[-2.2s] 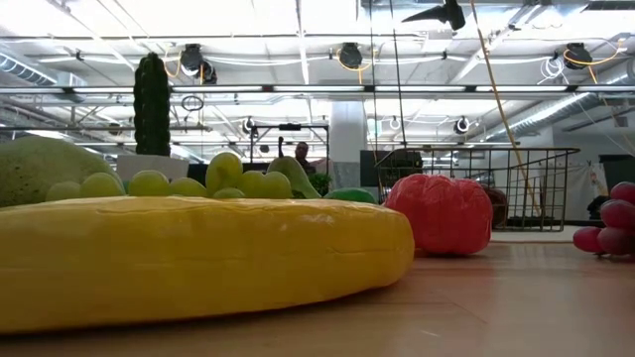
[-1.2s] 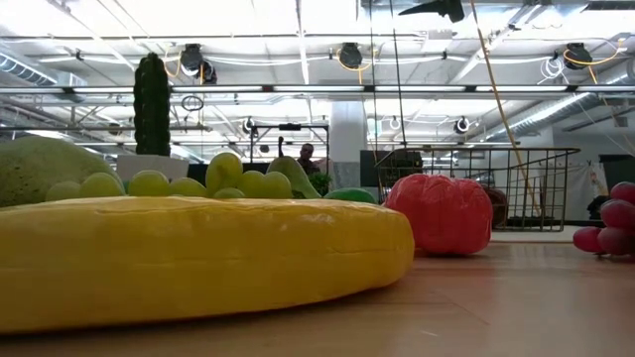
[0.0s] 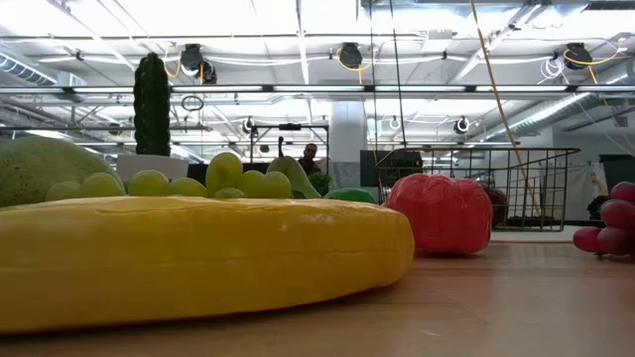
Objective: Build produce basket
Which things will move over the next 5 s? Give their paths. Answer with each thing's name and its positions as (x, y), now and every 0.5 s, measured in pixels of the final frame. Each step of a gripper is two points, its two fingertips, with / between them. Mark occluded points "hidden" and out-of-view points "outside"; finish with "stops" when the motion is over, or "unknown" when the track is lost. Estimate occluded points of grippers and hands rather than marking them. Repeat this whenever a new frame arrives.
red ribbed pumpkin: (439, 214) (439, 214) (439, 214) (439, 214) (439, 214) (439, 214) (439, 214) (439, 214) (439, 214) (448, 216) (457, 217)

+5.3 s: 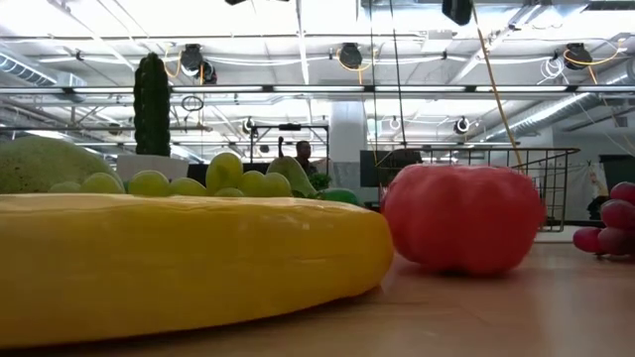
red ribbed pumpkin: (462, 218) (450, 218) (439, 217) stops
round red fruit: hidden hidden hidden hidden hidden hidden hidden hidden (414, 102) (413, 147) hidden
robot's left gripper: outside (271, 41)/outside (254, 75)/(274, 33) (263, 68)/(292, 18) (259, 62)/(301, 15) (267, 58)/(307, 9) (268, 61)/(308, 14) (268, 61)/(308, 15) (270, 75)/(305, 39) (278, 79)/(307, 46) (274, 80)/(303, 45)
robot's right gripper: outside (411, 43)/(412, 47) (404, 62)/(405, 80) (422, 69)/(405, 101) (437, 145)/(410, 170) (433, 166)/(409, 190) (433, 176)/(408, 199) (412, 49)/(399, 98) (405, 65)/(421, 93) (401, 137)/(427, 156) (402, 114)/(429, 138)

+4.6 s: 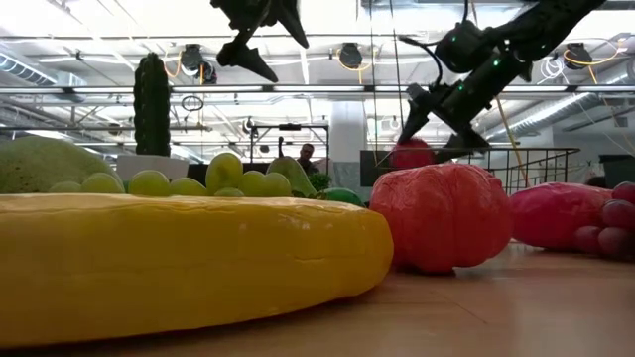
robot's left gripper: (278, 79)/(307, 46) (273, 81)/(301, 46) (267, 95)/(294, 64) (229, 149)/(261, 128) (224, 160)/(258, 147) (231, 185)/(269, 175) (253, 200)/(287, 191) (264, 198)/(292, 191) (271, 196)/(293, 189) (279, 193)/(294, 188) (279, 185)/(293, 179)
robot's right gripper: (401, 142)/(430, 162) (403, 104)/(428, 131) (405, 81)/(425, 114) (415, 49)/(430, 89) (434, 29)/(443, 75) (446, 17)/(449, 70) (439, 35)/(450, 80) (435, 46)/(453, 87) (432, 52)/(452, 93) stops

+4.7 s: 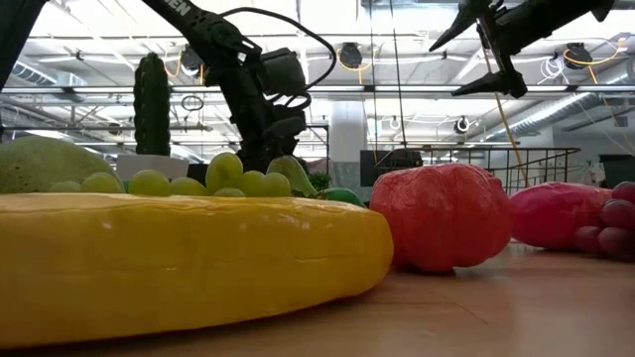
dark red apple: hidden hidden (330, 120) (359, 64) (374, 39) (373, 35) (370, 36) (369, 35) (375, 40) (388, 58) hidden
robot's left gripper: (280, 193)/(294, 188) (286, 171)/(299, 163) (322, 110)/(339, 94) (345, 62)/(361, 36) (359, 41)/(372, 9) (354, 47)/(368, 17) (354, 39)/(367, 9) (355, 31)/(368, 13) (359, 37)/(373, 14) (378, 62)/(396, 39) (395, 102)/(415, 82)
robot's right gripper: (431, 51)/(452, 92) (430, 53)/(451, 93) (437, 58)/(457, 99) (449, 33)/(457, 85) (462, 13)/(462, 71) (463, 14)/(461, 71) (456, 27)/(458, 78) (453, 25)/(460, 78) (443, 4)/(443, 46) outside/(448, 11) outside

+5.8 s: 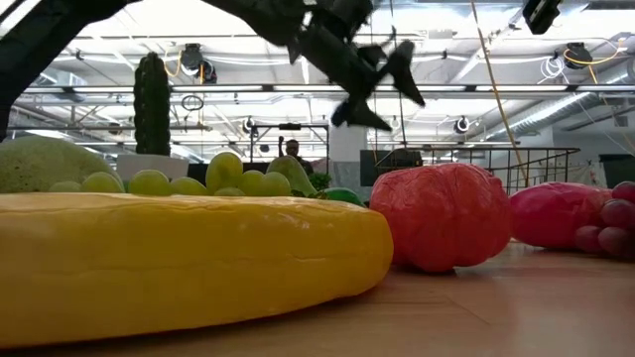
red-orange mango: (564, 216) (564, 216) (564, 216) (564, 216) (564, 216) (564, 216) (564, 216) (564, 216) (563, 216) (552, 196) (501, 93)
robot's left gripper: (393, 122)/(423, 97) (349, 52)/(368, 26) (319, 54)/(326, 41) (361, 11)/outside outside (356, 30)/(366, 4) (334, 61)/(347, 36) (333, 71)/(359, 25) (342, 61)/(367, 13) (346, 54)/(370, 3) (330, 72)/(352, 25)
robot's right gripper: outside outside outside (451, 13)/(451, 14) (479, 34)/(480, 38) (558, 60)/(553, 91) (585, 97)/(557, 133) (591, 145)/(560, 180) (596, 182)/(567, 224) (586, 189)/(575, 227) (531, 91)/(532, 154)

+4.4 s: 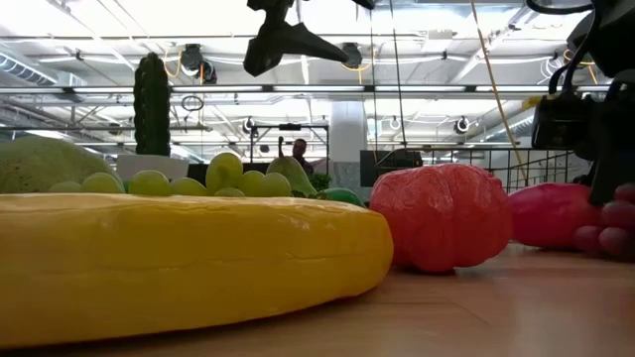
red-orange mango: (562, 216) (511, 113) (466, 23) (449, 0) hidden hidden hidden hidden (413, 0) (413, 4) (414, 9)
robot's left gripper: (346, 55)/(370, 5) (331, 72)/(353, 25) (321, 15)/outside (305, 18)/outside (303, 25)/outside (304, 32)/outside (307, 31)/outside (307, 26)/outside (307, 27)/outside stops
robot's right gripper: (590, 195)/(576, 231) (543, 116)/(542, 174) outside/(460, 56) outside outside outside outside outside outside outside/(417, 24) outside/(417, 32)

